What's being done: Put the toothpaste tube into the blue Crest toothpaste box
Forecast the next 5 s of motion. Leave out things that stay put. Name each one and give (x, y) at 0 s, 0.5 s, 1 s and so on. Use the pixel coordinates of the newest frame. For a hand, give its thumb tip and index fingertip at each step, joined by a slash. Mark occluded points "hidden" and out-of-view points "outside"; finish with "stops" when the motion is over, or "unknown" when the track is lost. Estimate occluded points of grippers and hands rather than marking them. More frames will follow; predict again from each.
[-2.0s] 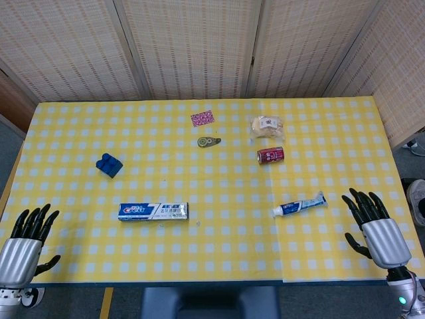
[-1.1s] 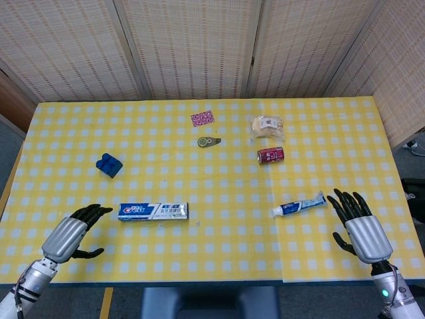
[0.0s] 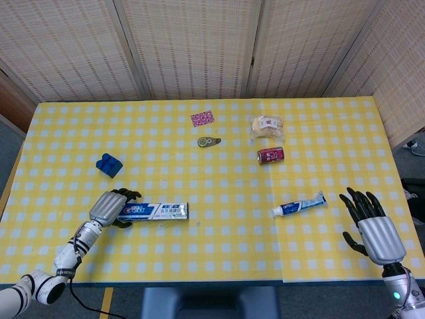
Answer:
blue Crest toothpaste box: (153, 211) (152, 205) (151, 200) (154, 215) (145, 211) (139, 208) (139, 207) (138, 205) (139, 204) (148, 209) (154, 209)
toothpaste tube with white cap: (300, 206) (300, 206) (300, 206) (300, 206) (300, 206) (300, 206) (299, 204) (291, 191) (290, 187) (268, 191) (246, 196)
left robot hand: (131, 224)/(140, 196) (133, 218)/(136, 197) (133, 215)/(133, 195) (134, 229)/(135, 208) (125, 227)/(125, 205) (120, 224)/(119, 203) (119, 223)/(119, 202) (118, 222)/(118, 201) (120, 221)/(119, 200) (127, 225)/(128, 203) (133, 225)/(133, 203)
right robot hand: (344, 233)/(340, 195) (346, 232)/(343, 194) (346, 232)/(342, 194) (337, 218)/(325, 183) (327, 210)/(317, 173) (319, 208)/(311, 174) (315, 203)/(310, 179) (311, 196)/(307, 184) (311, 193)/(310, 181) (291, 197)/(290, 184) (270, 202)/(267, 190)

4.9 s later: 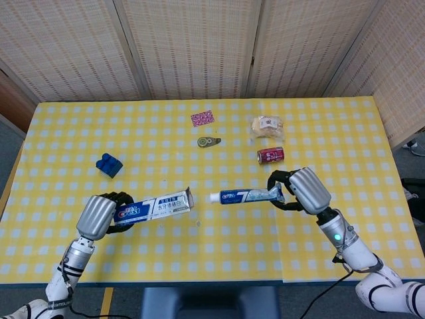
blue Crest toothpaste box: (153, 208) (159, 213) (163, 213) (172, 215) (178, 213) (177, 207) (173, 202) (169, 201) (171, 201) (170, 201) (177, 205)
toothpaste tube with white cap: (248, 195) (240, 199) (236, 203) (219, 207) (206, 207) (203, 205) hidden hidden hidden hidden hidden
left robot hand: (132, 225)/(132, 203) (138, 229)/(138, 207) (143, 229)/(143, 206) (152, 231)/(152, 208) (158, 232)/(157, 208) (158, 228)/(154, 204) (155, 225)/(148, 200) (152, 224)/(145, 199) (153, 224)/(146, 199) (151, 224)/(145, 199) (157, 227)/(152, 202)
right robot hand: (271, 201)/(269, 189) (264, 206)/(262, 193) (259, 209)/(256, 196) (244, 209)/(236, 184) (234, 211)/(224, 169) (240, 221)/(230, 156) (260, 220)/(250, 156) (277, 201)/(264, 165) (254, 215)/(239, 186) (247, 217)/(232, 185) (238, 220)/(222, 191)

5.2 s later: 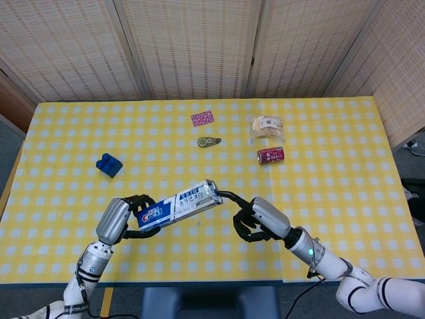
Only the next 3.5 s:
blue Crest toothpaste box: (179, 206) (180, 207) (180, 206) (183, 209) (163, 202) (160, 218) (169, 232) (174, 235)
left robot hand: (159, 229)/(155, 203) (160, 229)/(156, 204) (160, 229)/(155, 203) (163, 231)/(158, 205) (144, 223)/(139, 200) (141, 237)/(139, 214) (146, 245)/(150, 212) (124, 243)/(128, 200)
right robot hand: (235, 221)/(217, 193) (236, 223)/(218, 196) (234, 221)/(216, 193) (230, 230)/(221, 200) (254, 217)/(235, 190) (306, 212)/(297, 182) (321, 213)/(315, 181) (332, 214)/(327, 181)

